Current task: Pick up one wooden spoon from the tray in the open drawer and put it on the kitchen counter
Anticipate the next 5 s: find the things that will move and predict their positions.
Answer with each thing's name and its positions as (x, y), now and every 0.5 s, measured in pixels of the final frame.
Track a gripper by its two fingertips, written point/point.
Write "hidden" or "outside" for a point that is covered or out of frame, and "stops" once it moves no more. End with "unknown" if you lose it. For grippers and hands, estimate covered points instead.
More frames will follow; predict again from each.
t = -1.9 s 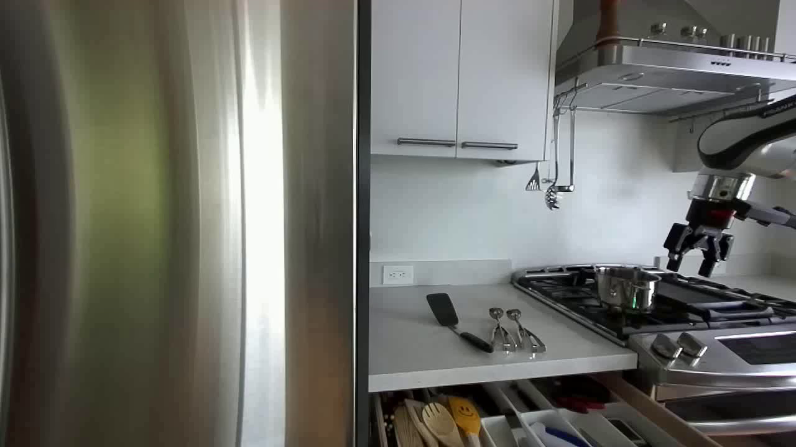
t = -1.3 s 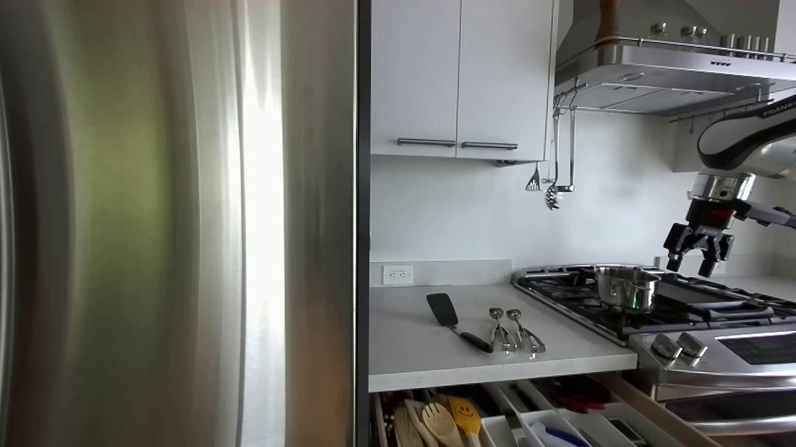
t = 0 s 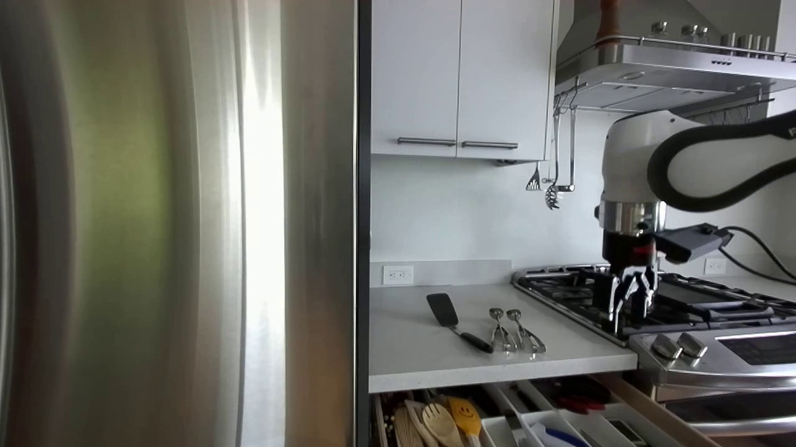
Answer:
gripper: (638, 313)/(612, 328) (599, 353)/(570, 375) (579, 356)/(550, 375) (508, 402)/(473, 411) (467, 438)/(429, 437) (464, 438)/(425, 436) outside/(420, 439) outside/(412, 444) outside/(407, 445) outside outside

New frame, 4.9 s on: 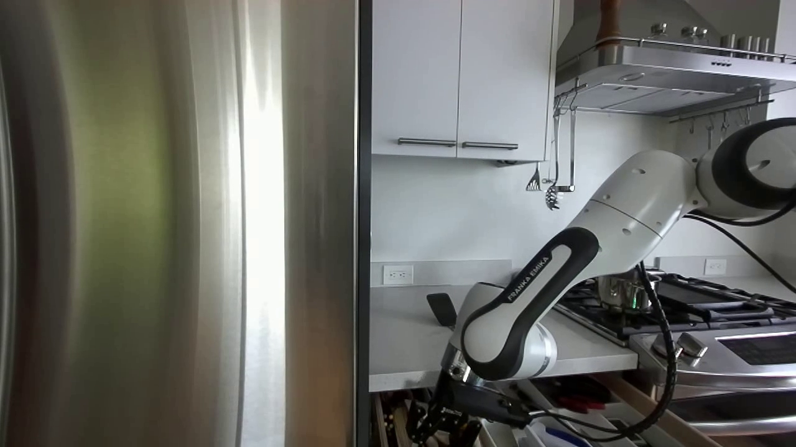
gripper: outside outside outside outside (428, 446)/(419, 445) (436, 431)/(425, 428) (457, 420)/(446, 417) (478, 445)/outside outside outside outside

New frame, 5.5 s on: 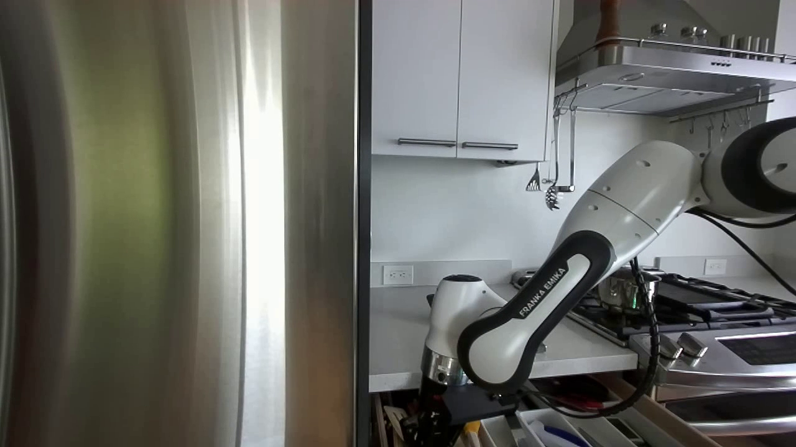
wooden slotted spatula: (413, 438) (418, 435) (418, 435) (418, 435) (425, 436) (436, 436) (463, 422) (489, 365) (515, 308) (543, 264) (558, 251)
gripper: outside outside outside outside outside (435, 443)/(430, 445) (460, 422)/(455, 423) (484, 404)/(479, 403) (502, 321)/(497, 320) (544, 263)/(539, 261) (555, 257)/(550, 255)

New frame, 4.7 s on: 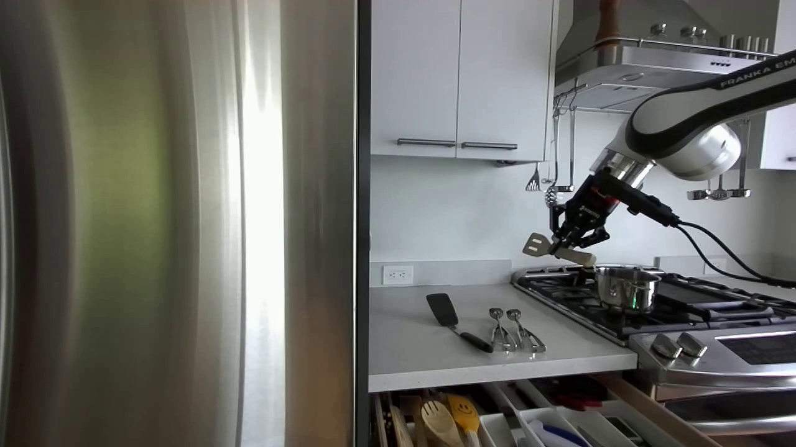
wooden slotted spatula: (557, 251) (560, 252) (575, 270) (591, 289) (593, 305) (594, 311) (591, 316) (583, 323) (576, 328) stops
gripper: (556, 257)/(551, 255) (556, 256)/(552, 254) (578, 270)/(573, 269) (593, 284)/(589, 285) (589, 302)/(585, 303) (589, 299)/(586, 300) (584, 301)/(581, 303) (573, 309)/(571, 311) (572, 312)/(567, 317) (571, 311)/(559, 322) (583, 291)/(561, 301)

